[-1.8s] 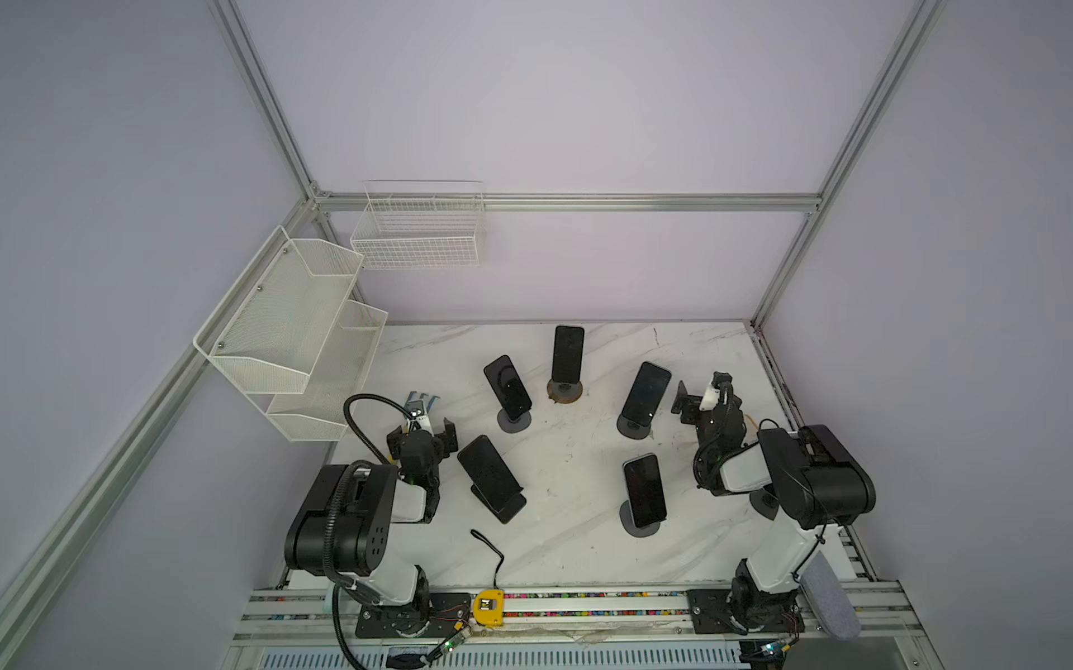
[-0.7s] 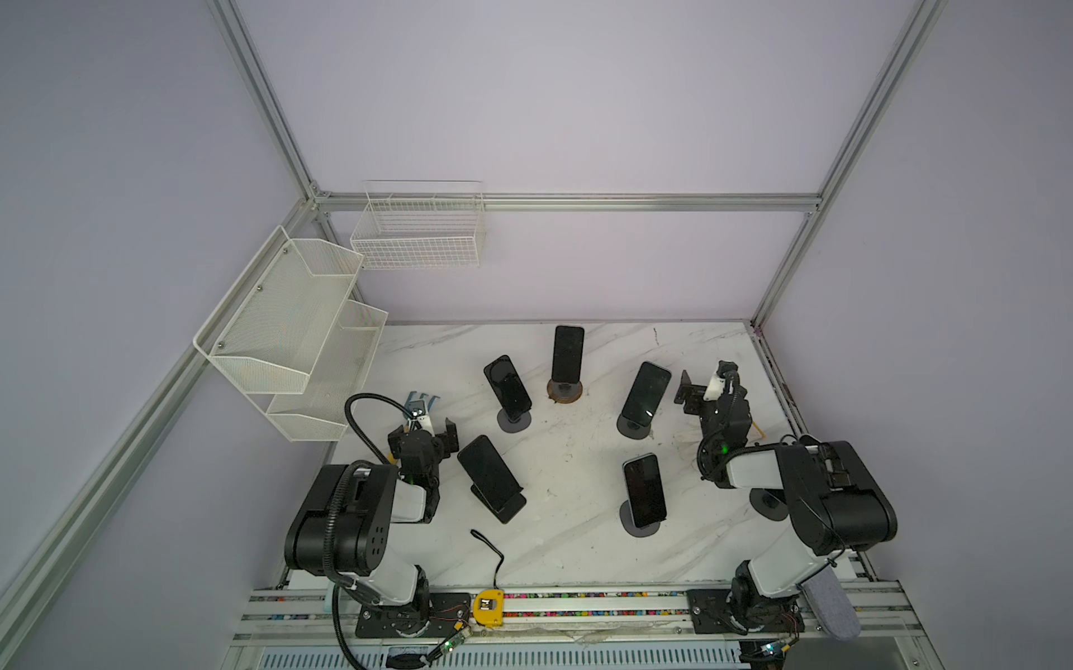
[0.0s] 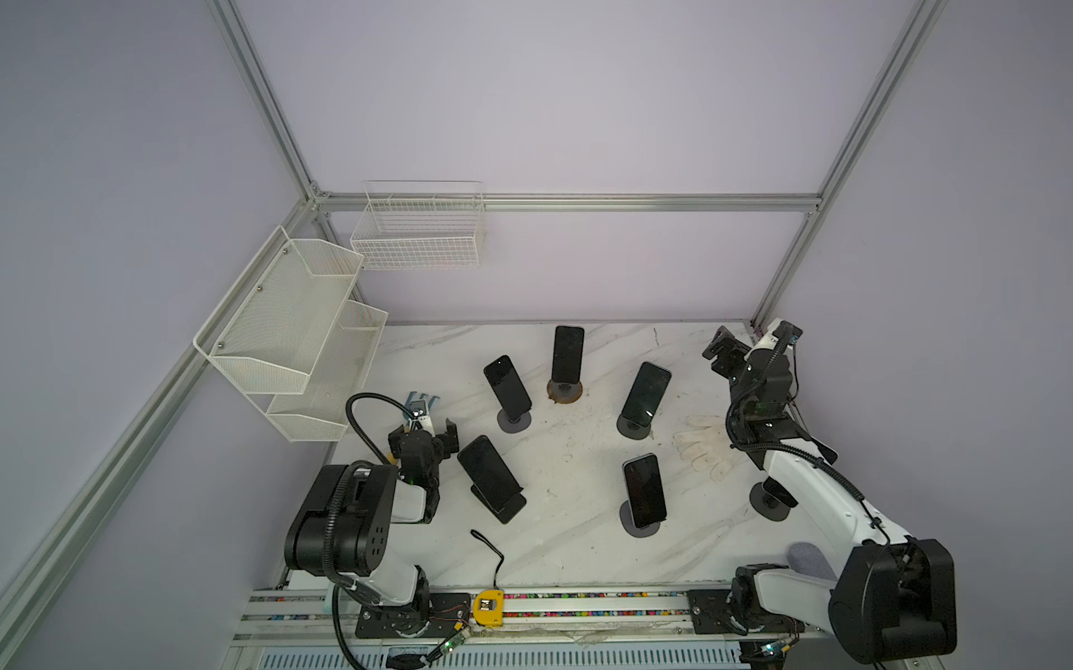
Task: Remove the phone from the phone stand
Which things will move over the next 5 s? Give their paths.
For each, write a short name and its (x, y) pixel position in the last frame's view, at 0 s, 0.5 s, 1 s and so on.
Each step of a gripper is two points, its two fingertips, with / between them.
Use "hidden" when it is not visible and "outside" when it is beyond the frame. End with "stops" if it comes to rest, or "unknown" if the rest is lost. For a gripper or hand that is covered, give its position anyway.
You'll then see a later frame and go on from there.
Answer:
robot's right gripper: (722, 328)/(759, 349) (748, 332)/(787, 360) (770, 362)/(811, 395) (801, 388)/(843, 423) (814, 404)/(854, 443) (815, 421)/(852, 461) (799, 433)/(833, 470) (796, 438)/(826, 473) (792, 433)/(827, 471) (788, 436)/(823, 472) (786, 446)/(823, 472)

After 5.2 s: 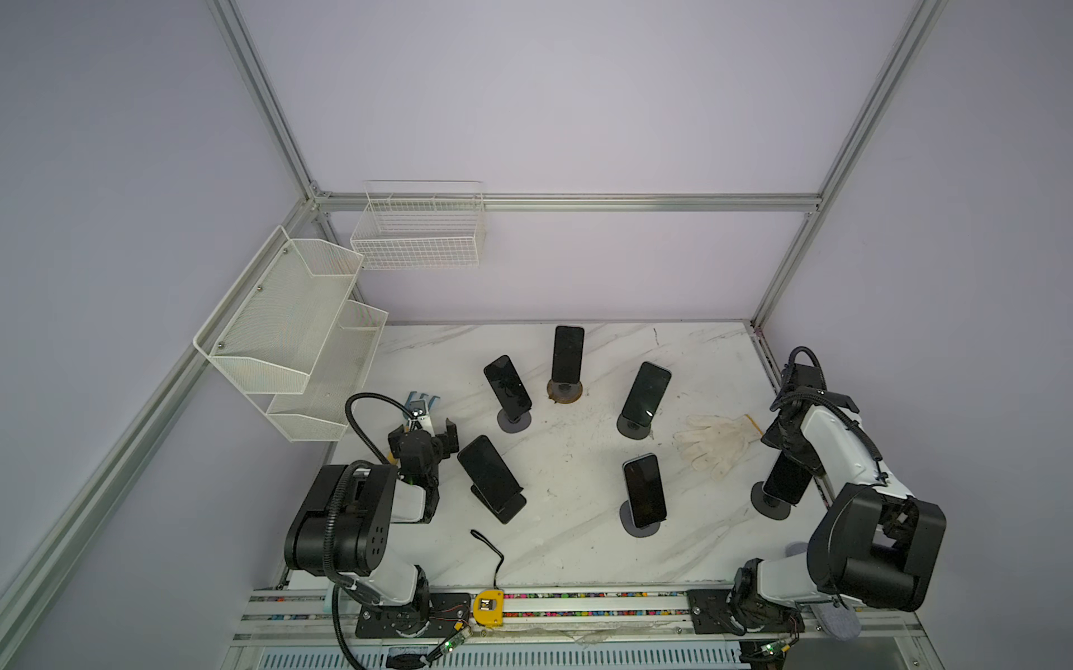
black smartphone: (793, 467) (793, 467) (793, 467) (793, 467) (793, 467) (793, 467) (793, 467) (792, 466) (791, 466) (788, 457) (784, 447)
robot's right gripper: (783, 447)/(819, 470) (778, 443)/(817, 467) (784, 429)/(829, 459) (806, 364)/(854, 393) (783, 348)/(836, 356) (787, 384)/(838, 388) (780, 419)/(827, 430) (774, 429)/(819, 441) (768, 446)/(804, 455) (775, 444)/(810, 451) (763, 431)/(800, 433)

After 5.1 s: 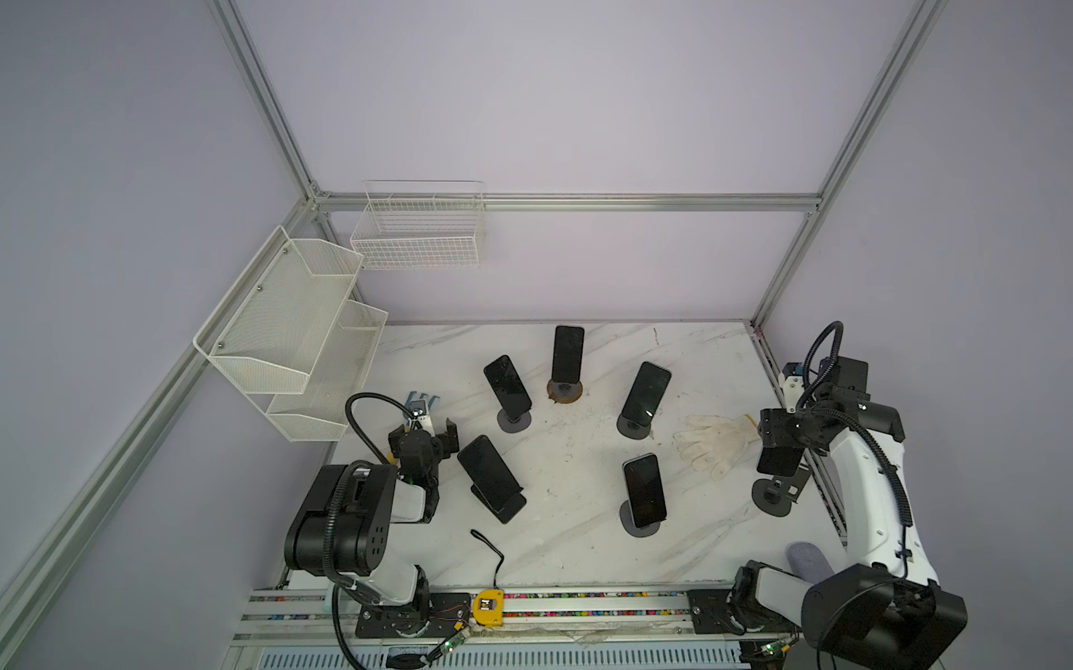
black smartphone: (783, 446) (771, 427) (731, 402) (712, 389) (706, 385) (697, 395) (691, 395) (692, 400) stops
robot's left gripper: (406, 426)/(447, 421) (406, 426)/(447, 421) (402, 426)/(444, 420) (382, 420)/(425, 408) (357, 425)/(398, 397) (366, 398)/(414, 378) (381, 389)/(431, 377) (390, 383)/(439, 372) (392, 378)/(441, 368) (398, 373)/(445, 364) (423, 373)/(465, 364)
robot's right gripper: (761, 430)/(797, 431) (746, 413)/(782, 408) (713, 391)/(743, 385) (690, 384)/(715, 380) (685, 372)/(710, 368) (674, 382)/(696, 378) (668, 381)/(690, 377) (668, 385)/(692, 380) (670, 386)/(696, 381) (671, 384)/(700, 380) (712, 327)/(758, 329)

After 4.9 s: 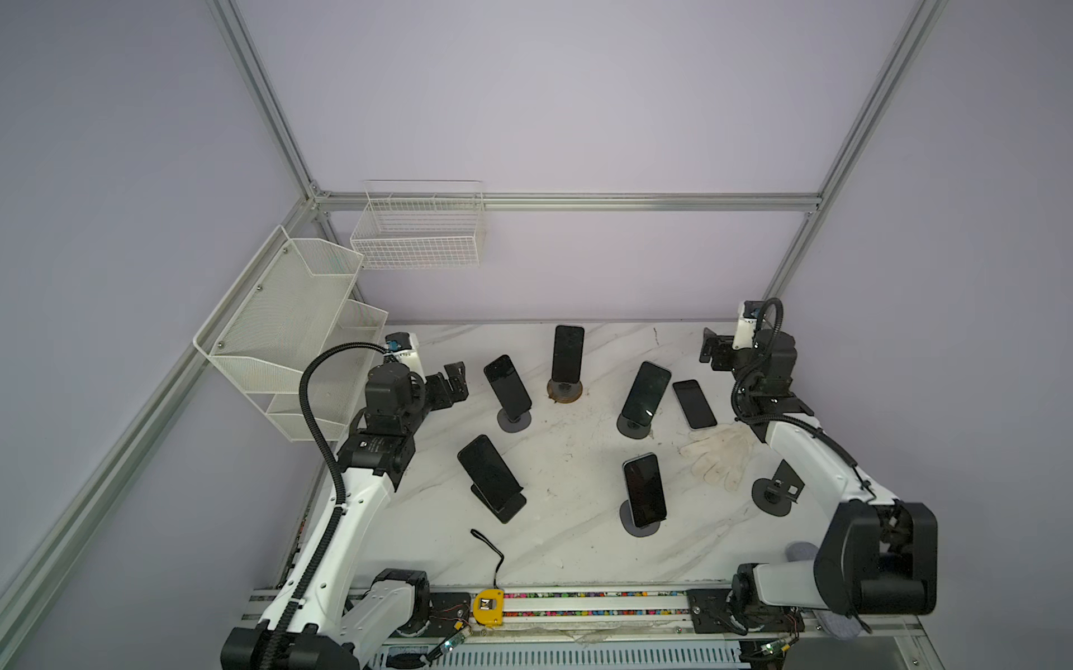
robot's left gripper: (420, 374)/(462, 365) (447, 365)/(484, 358) (457, 369)/(494, 362) (438, 388)/(479, 379) (418, 395)/(461, 384) (413, 398)/(455, 384) (416, 398)/(457, 385) (421, 401)/(461, 387) stops
robot's right gripper: (704, 331)/(748, 332) (717, 330)/(754, 343) (644, 336)/(680, 340) (543, 367)/(576, 354) (500, 384)/(531, 365) (480, 374)/(510, 354) (475, 375)/(504, 354) (481, 379)/(506, 361) stops

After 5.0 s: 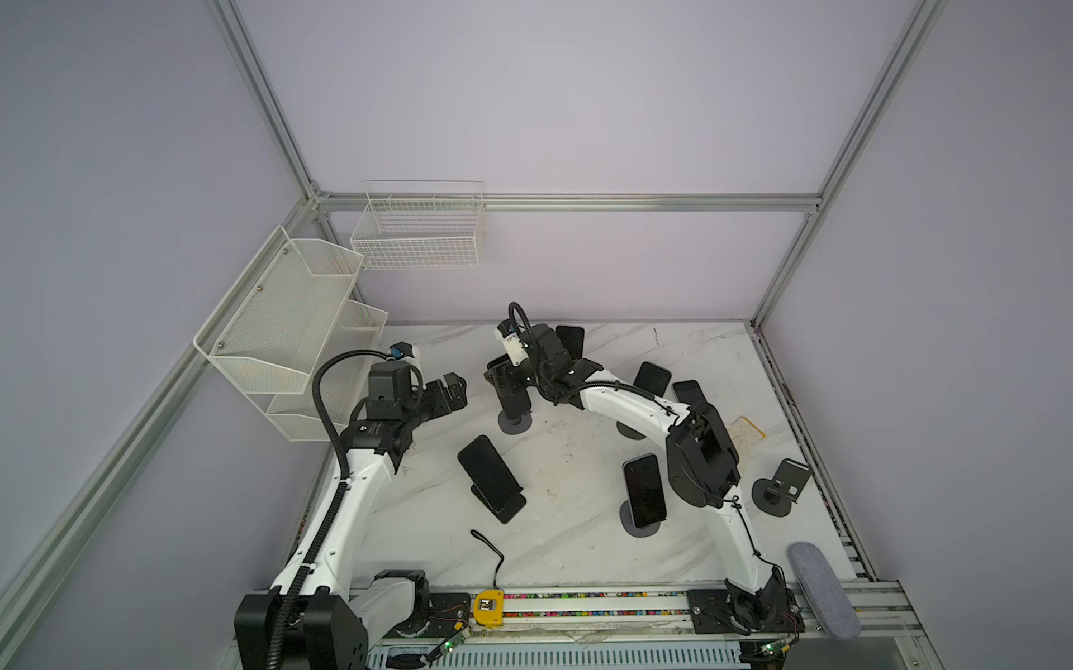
black smartphone: (510, 387) (521, 382) (540, 422) (542, 452) (550, 471) stops
robot's left gripper: (425, 396)/(464, 382) (426, 394)/(464, 379) (434, 390)/(470, 374) (435, 389)/(470, 372) (434, 387)/(470, 371) (433, 387)/(469, 371) (430, 388)/(467, 371) (425, 392)/(463, 375) (423, 387)/(461, 370) (408, 382)/(449, 364) (407, 382)/(448, 363)
robot's right gripper: (484, 376)/(507, 363) (496, 370)/(520, 355) (512, 412)/(534, 396) (513, 443)/(534, 424) (520, 461)/(541, 442) (519, 469)/(541, 451) stops

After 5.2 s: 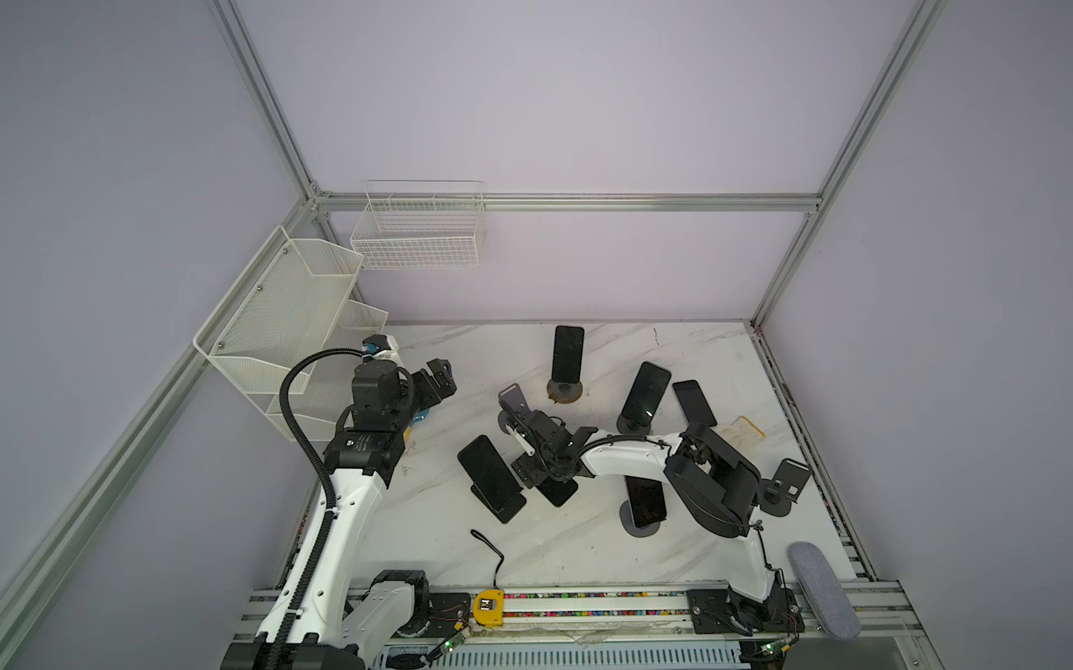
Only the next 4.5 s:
robot's left gripper: (408, 382)/(448, 363) (409, 383)/(450, 365) (409, 383)/(449, 365) (423, 383)/(461, 365) (473, 382)/(511, 373) (521, 351)/(561, 350) (538, 328)/(578, 330) (549, 331)/(588, 335) stops
robot's right gripper: (516, 473)/(539, 452) (516, 466)/(541, 444) (502, 419)/(533, 397) (538, 358)/(576, 346) (593, 340)/(635, 335) (633, 341)/(678, 342) (643, 342)/(687, 345) stops

